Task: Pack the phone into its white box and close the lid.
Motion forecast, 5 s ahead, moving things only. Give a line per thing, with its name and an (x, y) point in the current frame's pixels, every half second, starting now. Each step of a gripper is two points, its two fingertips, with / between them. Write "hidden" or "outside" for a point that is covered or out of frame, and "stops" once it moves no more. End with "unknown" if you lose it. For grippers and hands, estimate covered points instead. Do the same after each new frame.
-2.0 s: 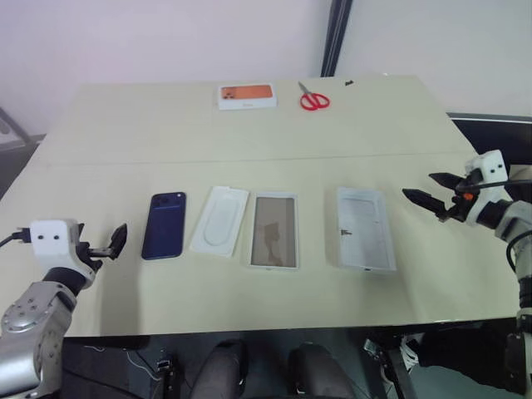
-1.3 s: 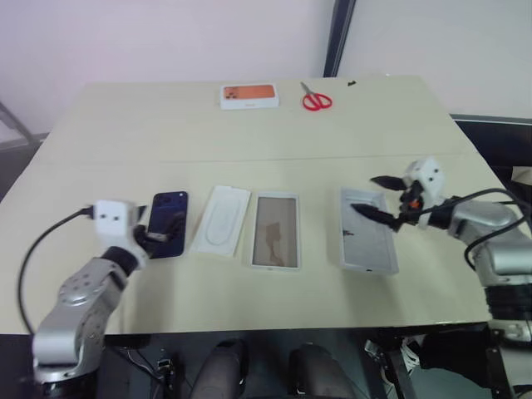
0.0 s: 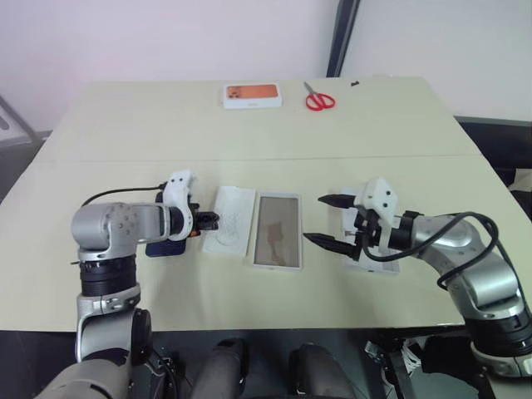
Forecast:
white insert tray: (229, 220) (224, 185) (268, 214) (273, 224) (274, 225) (274, 225) (274, 225) (272, 228) (265, 233) (266, 233) (273, 230)
left gripper: (219, 218)/(218, 224) (209, 185)/(208, 187) (257, 209)/(252, 218) (248, 196)/(228, 202) (224, 220)/(196, 205) (227, 254)/(205, 226) (228, 255)/(205, 227) (232, 253)/(209, 224) (234, 253)/(210, 224) (229, 249)/(205, 222) (226, 249)/(202, 223)
right gripper: (303, 234)/(318, 199) (304, 233)/(318, 198) (308, 228)/(323, 194) (296, 208)/(304, 188) (280, 206)/(281, 203) (276, 219)/(278, 215) (274, 195)/(276, 193) (270, 194)/(272, 191) (273, 203)/(274, 199) (269, 218)/(270, 215) (275, 217)/(277, 214)

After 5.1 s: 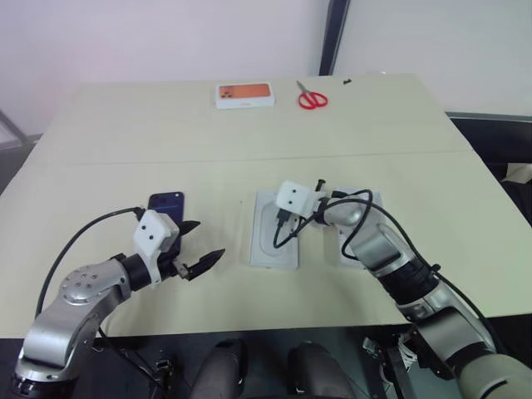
white insert tray: (275, 229) (275, 229) (276, 231) (279, 234) (281, 234) (281, 234) (278, 234) (262, 233) (250, 233) stops
white box base: (275, 231) (275, 231) (276, 233) (279, 236) (281, 236) (281, 236) (278, 236) (263, 235) (251, 234) stops
left gripper: (225, 249)/(201, 223) (225, 249)/(200, 223) (222, 248)/(196, 223) (194, 237)/(165, 221) (146, 218)/(113, 221) (155, 223)/(123, 225) (192, 244)/(161, 224) (201, 261)/(174, 235) (208, 274)/(185, 244) (187, 252)/(165, 237) (166, 231)/(146, 229)
right gripper: (277, 216)/(278, 213) (272, 219)/(274, 216) (275, 242)/(277, 240) (253, 236)/(259, 228) (216, 222)/(226, 207) (241, 231)/(239, 215) (282, 270)/(282, 249) (269, 271)/(269, 258) (258, 270)/(258, 265) (230, 253)/(230, 248) (201, 236)/(202, 231)

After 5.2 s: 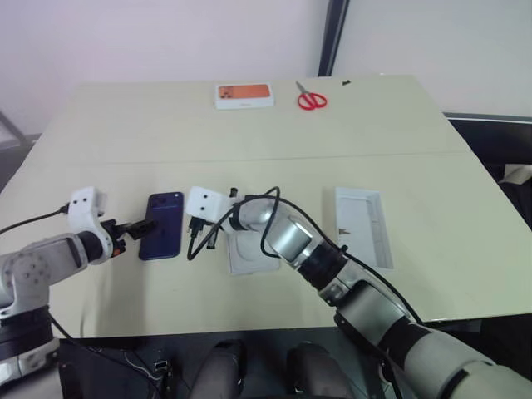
dark blue phone: (165, 225) (177, 226) (192, 227) (197, 228) (195, 230) (194, 231) (197, 231) (203, 227) (202, 219) (225, 217) (253, 229)
left gripper: (157, 222)/(138, 226) (179, 221)/(162, 227) (200, 222)/(183, 229) (206, 221)/(191, 229) (203, 218)/(190, 227) (201, 215)/(190, 224) (199, 216)/(191, 223) (193, 214)/(190, 220) (186, 209)/(186, 214) (209, 204)/(209, 209) (239, 213)/(239, 219)
right gripper: (190, 229)/(190, 224) (199, 236)/(200, 231) (211, 243)/(211, 238) (215, 249)/(215, 244) (214, 249)/(214, 244) (213, 249)/(213, 244) (216, 247)/(216, 241) (221, 233)/(221, 227) (241, 212)/(242, 208) (282, 217)/(284, 215) (305, 233)/(307, 231)

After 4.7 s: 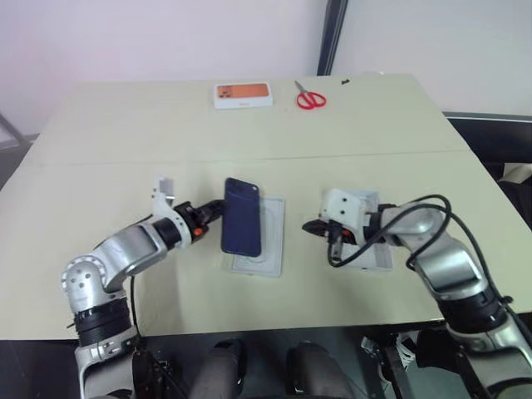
dark blue phone: (242, 217) (257, 233) (261, 236) (262, 238) (262, 238) (262, 238) (262, 237) (263, 233) (263, 233) (263, 233) (292, 236)
white box base: (259, 236) (263, 236) (263, 236) (263, 236) (263, 236) (263, 236) (263, 236) (263, 234) (263, 234) (263, 234) (292, 237)
left gripper: (227, 203)/(226, 209) (244, 215)/(243, 221) (249, 211)/(243, 215) (238, 239)/(222, 230) (228, 270)/(213, 249) (226, 275)/(212, 252) (224, 274)/(211, 248) (223, 273)/(210, 244) (220, 242)/(204, 221) (231, 231)/(229, 229) (264, 236)/(261, 234)
right gripper: (302, 228)/(303, 225) (306, 235)/(307, 233) (304, 234)/(306, 232) (286, 257)/(288, 254) (256, 278)/(257, 276) (265, 266)/(266, 262) (260, 274)/(262, 271) (258, 278)/(260, 276) (270, 249)/(272, 246) (293, 233)/(294, 230) (318, 236)/(320, 231)

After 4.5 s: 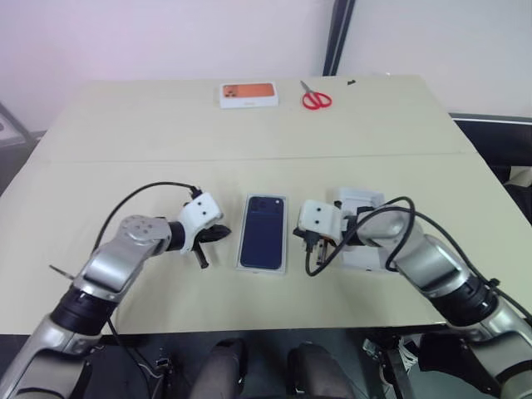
dark blue phone: (263, 233) (292, 236) (321, 239) (329, 241) (329, 241) (329, 241) (329, 241) (329, 241) (329, 241) (329, 241) hidden
white box base: (263, 234) (292, 237) (321, 240) (329, 242) (329, 242) (329, 242) (329, 242) (329, 242) (329, 242) (329, 242) hidden
white lid with blue phone picture: (366, 229) (374, 230) (383, 231) (389, 230) (389, 229) (389, 229) (377, 210) (351, 191) (332, 212) (313, 234) (324, 239)
left gripper: (231, 231)/(229, 229) (264, 236)/(261, 234) (297, 242)/(294, 239) (306, 245)/(303, 242) (289, 237)/(287, 234) (285, 253)/(283, 250) (280, 246)/(278, 243) (278, 234)/(276, 231) (290, 231)/(288, 228) (303, 228)/(300, 225) (299, 219)/(297, 217)
right gripper: (293, 233)/(294, 230) (318, 236)/(320, 231) (343, 239)/(345, 232) (352, 241)/(356, 231) (351, 242)/(364, 214) (354, 233)/(378, 224) (353, 215)/(361, 212) (339, 190)/(348, 186) (330, 199)/(348, 191) (322, 208)/(347, 195) (347, 208)/(350, 204)

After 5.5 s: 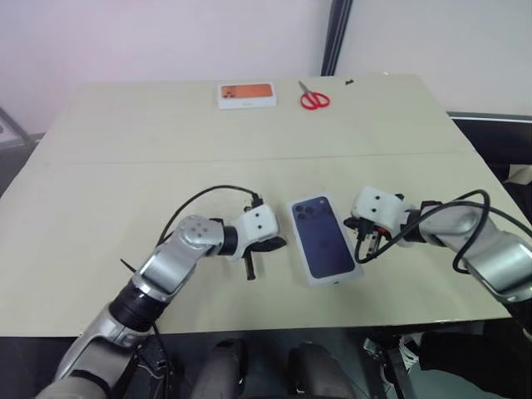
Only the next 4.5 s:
white lid with blue phone picture: (324, 239) (326, 239) (327, 239) (331, 238) (334, 237) stops
left gripper: (287, 244)/(284, 241) (298, 243)/(296, 240) (300, 247)/(297, 244) (304, 243)/(301, 241) (306, 239)/(303, 236) (307, 238)/(304, 236) (308, 213)/(306, 210) (285, 202)/(283, 199) (242, 200)/(241, 197) (206, 198)/(205, 196)
right gripper: (343, 223)/(345, 220) (346, 225)/(347, 223) (349, 227)/(350, 224) (351, 226)/(353, 224) (354, 228)/(356, 224) (356, 232)/(358, 229) (369, 229)/(370, 226) (363, 225)/(364, 222) (358, 197)/(360, 194) (355, 180)/(357, 177)

